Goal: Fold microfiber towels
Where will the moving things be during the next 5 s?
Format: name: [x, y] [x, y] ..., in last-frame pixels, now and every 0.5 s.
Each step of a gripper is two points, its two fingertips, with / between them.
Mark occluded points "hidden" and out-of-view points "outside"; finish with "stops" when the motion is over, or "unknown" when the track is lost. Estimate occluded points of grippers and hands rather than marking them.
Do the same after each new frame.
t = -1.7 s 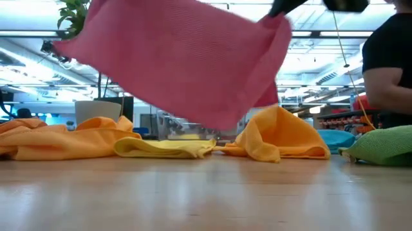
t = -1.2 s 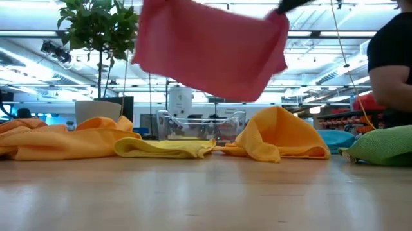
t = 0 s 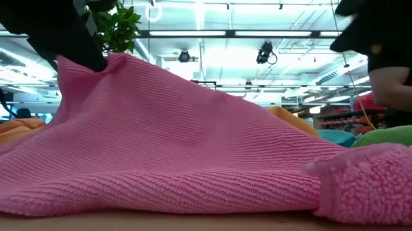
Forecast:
pink microfiber towel: [183, 153] [183, 153] [183, 153] [185, 153] [185, 153] [187, 152] [196, 150] [205, 148] [214, 151] [222, 172] [222, 172]
robot's left gripper: [101, 70]/[101, 70] [117, 75]/[116, 73] [117, 77]/[117, 76] [118, 77]/[117, 75] [119, 77]/[118, 74] [118, 75]/[118, 74] [133, 20]/[132, 20] [131, 64]/[130, 63] [44, 133]/[36, 130] outside [156, 109]/[146, 85]
robot's right gripper: [339, 21]/[333, 54] [283, 82]/[285, 101] [277, 154]/[279, 162] [288, 81]/[284, 98] [317, 130]/[308, 138] [358, 185]/[341, 181] [332, 59]/[331, 59] [318, 70]/[318, 70] [400, 134]/[388, 136] [367, 52]/[344, 85] [320, 141]/[318, 153]

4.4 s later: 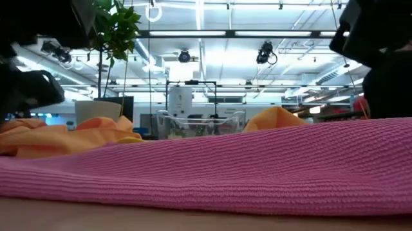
pink microfiber towel: [222, 172] [222, 172] [222, 172] [230, 174] [234, 166] [233, 169] [231, 174] [229, 178] stops
robot's left gripper: outside [139, 91]/[124, 58] [140, 162]/[128, 153] [120, 188]/[119, 187] [109, 192]/[109, 192] [100, 195]/[99, 195] [76, 201]/[75, 201] [77, 201]/[77, 200] [89, 198]/[89, 197] [98, 195]/[98, 195] [98, 195]/[98, 195]
robot's right gripper: [387, 12]/[351, 59] [330, 133]/[325, 147] [270, 153]/[272, 161] [324, 164]/[319, 170] [341, 60]/[341, 62] [306, 128]/[306, 145] [305, 133]/[298, 146] [299, 135]/[291, 151] [356, 156]/[349, 165] [324, 88]/[323, 94] [321, 129]/[306, 154]

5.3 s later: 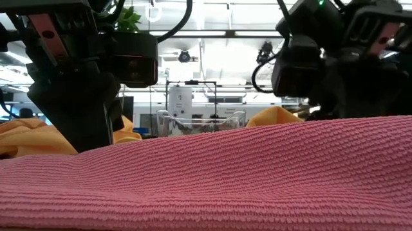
robot's left gripper: [98, 195]/[98, 195] [99, 195]/[98, 195] [95, 196]/[94, 196] [93, 197]/[92, 197] [95, 196]/[95, 196] [96, 196]/[95, 196] [96, 196]/[96, 196] [98, 190]/[98, 190] [110, 180]/[103, 173] stops
robot's right gripper: [354, 146]/[334, 170] [371, 75]/[356, 98] [354, 140]/[341, 153] [359, 153]/[340, 167] [366, 165]/[344, 181] [339, 123]/[338, 124] [407, 64]/[406, 65] [344, 89]/[342, 96] [391, 104]/[383, 134] [396, 163]/[393, 190] outside/[405, 183]

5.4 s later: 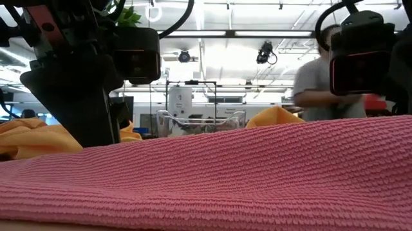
pink microfiber towel: [232, 178] [231, 176] [228, 168] [225, 167] [225, 167] [224, 168] [223, 166] [218, 168] [209, 172] [203, 177] [200, 180]
robot's left gripper: [109, 179]/[100, 172] [110, 174]/[102, 165] [117, 134]/[107, 115] [97, 140]/[89, 135] [87, 150]/[80, 148] [78, 161]/[73, 161] [87, 149]/[87, 148] [84, 145]/[84, 145] [84, 146]/[84, 146] [97, 132]/[88, 122] [116, 149]/[114, 148]
robot's right gripper: outside/[411, 196] outside [363, 108]/[363, 109] [358, 110]/[358, 110] [359, 112]/[359, 113] [353, 115]/[353, 115] [343, 82]/[343, 82] [323, 110]/[323, 110] [309, 124]/[311, 128] [346, 91]/[348, 107] [399, 117]/[399, 118]

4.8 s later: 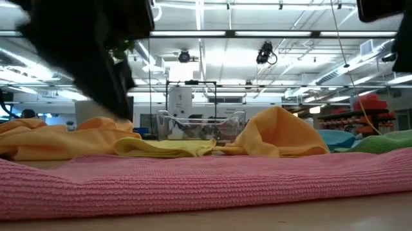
pink microfiber towel: [200, 180] [187, 183] [165, 188] [158, 190] [143, 188] [116, 184] [100, 178] [94, 181] [146, 188] [174, 190] [177, 190]
orange microfiber towel: [278, 137] [276, 137] [272, 138] [270, 139] stops
robot's left gripper: [128, 122]/[116, 108] [90, 171]/[89, 171] outside [165, 135]/[165, 135] [100, 195]/[100, 195] [96, 190]/[96, 191] [116, 163]/[116, 163] [123, 139]/[123, 139] [105, 143]/[105, 143] [34, 53]/[29, 50] outside
robot's right gripper: [392, 62]/[393, 77] [405, 181]/[406, 181] [290, 113]/[291, 114] [327, 127]/[327, 128] [296, 166]/[296, 166] [235, 120]/[236, 120] [191, 105]/[191, 106] [13, 139]/[14, 139] [249, 221]/[249, 221] [378, 6]/[370, 15] [375, 102]/[289, 111]

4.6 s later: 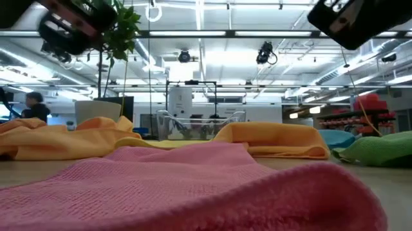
pink microfiber towel: [177, 190] [177, 190] [178, 190] [179, 191] [179, 190] [174, 188] [176, 189] [177, 188] [175, 184] [177, 135] [193, 102]
robot's right gripper: [387, 14]/[360, 34] [393, 149]/[296, 136] [399, 204]/[301, 169] outside/[315, 172] outside/[321, 192] outside/[316, 197] outside/[295, 161] outside outside outside outside

